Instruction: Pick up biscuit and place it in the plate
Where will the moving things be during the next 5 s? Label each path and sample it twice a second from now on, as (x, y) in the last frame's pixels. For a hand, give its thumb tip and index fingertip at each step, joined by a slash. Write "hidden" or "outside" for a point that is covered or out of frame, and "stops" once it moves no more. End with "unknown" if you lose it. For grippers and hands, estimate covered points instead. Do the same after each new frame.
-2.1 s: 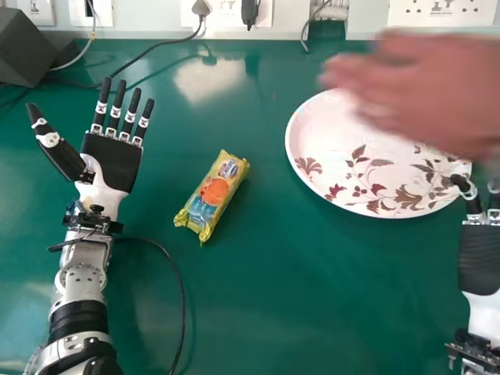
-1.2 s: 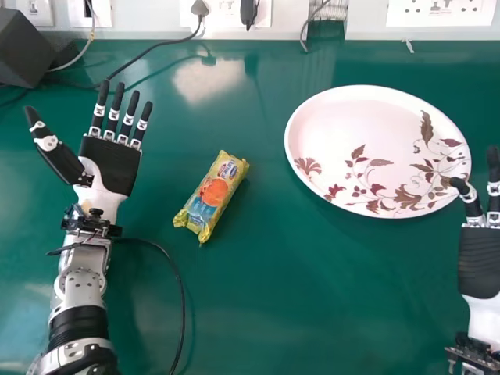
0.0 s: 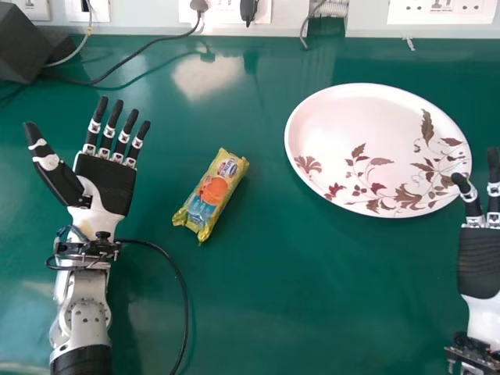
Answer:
left robot hand: (28, 124)/(105, 98) (25, 120)/(99, 92) (23, 116)/(94, 86) (13, 109)/(87, 73) (43, 106)/(98, 66) (75, 110)/(109, 61) (122, 119)/(128, 60) (167, 131)/(156, 71) (188, 129)/(170, 77) (206, 138)/(184, 85) (219, 155)/(190, 100)
right robot hand: (455, 176)/(493, 148) (454, 174)/(491, 149) (452, 173)/(488, 150) (451, 174)/(486, 152) (452, 176)/(489, 152) (455, 172)/(490, 152) (455, 172)/(490, 152) (457, 169)/(489, 152) (465, 162)/(491, 152) (470, 162)/(495, 153) (470, 166)/(495, 156)

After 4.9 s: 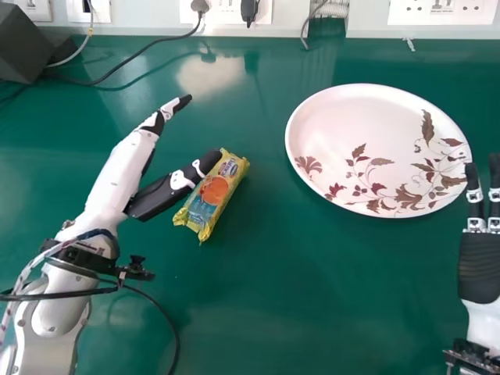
yellow biscuit packet: (212, 196) (212, 196) (212, 196) (212, 196) (212, 196) (212, 196) (212, 196) (213, 196) (216, 195) (218, 190) (213, 179)
left robot hand: (218, 153)/(190, 97) (223, 163)/(191, 110) (220, 173)/(184, 125) (225, 185)/(189, 138) (234, 202)/(200, 156) (239, 207)/(205, 165) (241, 211)/(207, 172) (241, 215)/(206, 176) (242, 217)/(209, 176) (243, 215)/(211, 171) (235, 207)/(205, 161)
right robot hand: (470, 165)/(495, 155) (471, 170)/(495, 160) (466, 172)/(490, 162) (465, 175)/(487, 165) (466, 173)/(489, 163) (466, 171)/(490, 161) (470, 168)/(495, 158) (472, 170)/(496, 160) (473, 172)/(497, 162) (474, 170)/(498, 161) (465, 176)/(498, 163)

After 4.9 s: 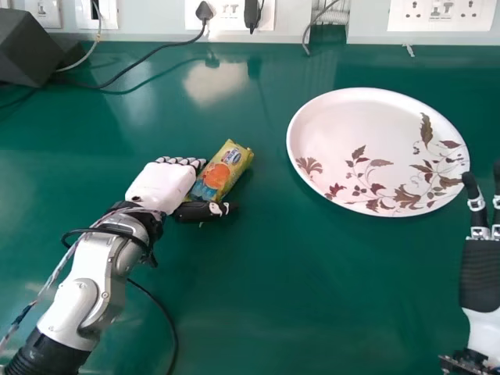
yellow biscuit packet: (214, 180) (208, 175) (202, 169) (198, 166) (197, 165) (195, 164) (193, 165) (193, 167) (195, 166) (197, 156) (204, 145)
left robot hand: (237, 207)/(206, 162) (227, 201)/(200, 158) (215, 189)/(193, 155) (208, 180)/(188, 152) (207, 179)/(187, 152) (206, 176)/(184, 151) (205, 176)/(181, 151) (206, 177)/(180, 153) (210, 176)/(184, 152) (212, 166)/(186, 143) (220, 158)/(193, 133)
right robot hand: (466, 174)/(498, 162) (467, 178)/(498, 164) (477, 179)/(498, 165) (486, 179)/(498, 166) (490, 182)/(498, 168) (495, 186)/(498, 171) (495, 187)/(498, 172) (494, 188)/(498, 172) (491, 191)/(498, 173) stops

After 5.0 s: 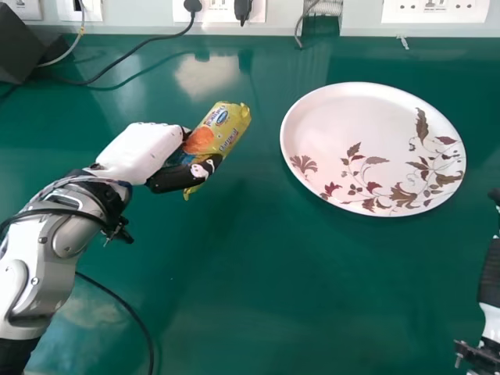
yellow biscuit packet: (204, 145) (214, 130) (234, 113) (254, 96) (273, 85) (292, 89) (308, 93) (323, 98) (338, 104) (351, 110) (355, 122)
left robot hand: (220, 158)/(193, 133) (230, 142)/(202, 116) (250, 127)/(220, 98) (269, 111)/(238, 81) (289, 102)/(258, 70) (308, 106)/(278, 74) (323, 111)/(295, 78) (338, 117)/(312, 84) (353, 122)/(328, 89) (364, 127)/(341, 96) (367, 137)/(345, 108)
right robot hand: (491, 192)/(498, 173) (490, 198)/(498, 176) (490, 197)/(498, 175) (489, 196)/(498, 175) (490, 197)/(498, 175) (490, 200)/(498, 177) (490, 202)/(498, 179) (492, 204)/(498, 180) (494, 206)/(498, 182) stops

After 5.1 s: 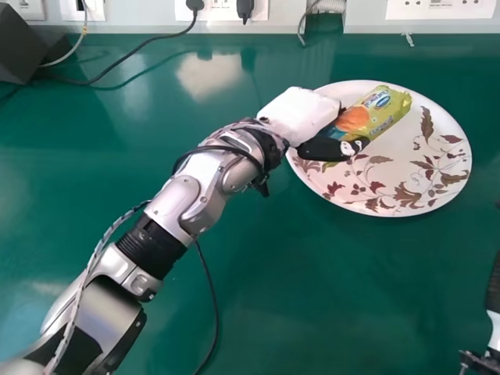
yellow biscuit packet: (355, 125) (359, 134) (361, 145) (364, 145) (367, 147) (370, 150) (368, 152) (370, 155) (371, 155) (375, 155) (379, 155)
left robot hand: (368, 140)/(346, 111) (369, 148)/(350, 120) (369, 159)/(353, 130) (373, 159)/(359, 130) (374, 162)/(363, 132) (374, 166)/(366, 135) (373, 167)/(366, 137) (372, 174)/(366, 137) (370, 184)/(364, 138) (370, 190)/(362, 140) (371, 193)/(359, 144)

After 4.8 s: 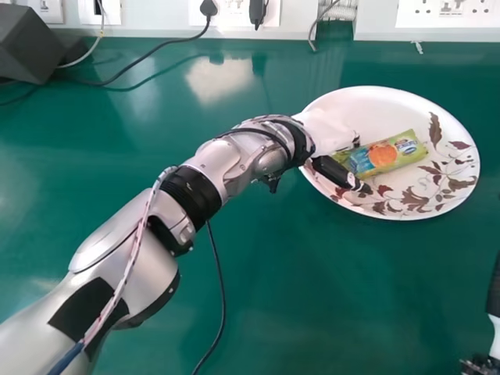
left robot hand: (371, 192)/(359, 143) (370, 194)/(359, 145) (366, 193)/(358, 145) (366, 181)/(359, 134) (364, 168)/(358, 123) (354, 146)/(352, 106) (344, 124)/(346, 90) (315, 98)/(329, 64) (272, 68)/(306, 45) (215, 48)/(279, 34) (144, 36)/(237, 30)
right robot hand: outside outside (498, 180)/(498, 168) (498, 177)/(498, 165) (495, 174)/(498, 163) (491, 172)/(498, 162) (486, 170)/(498, 160) (483, 170)/(498, 159) (482, 168)/(498, 158) (482, 170)/(498, 159) (485, 172)/(498, 161)

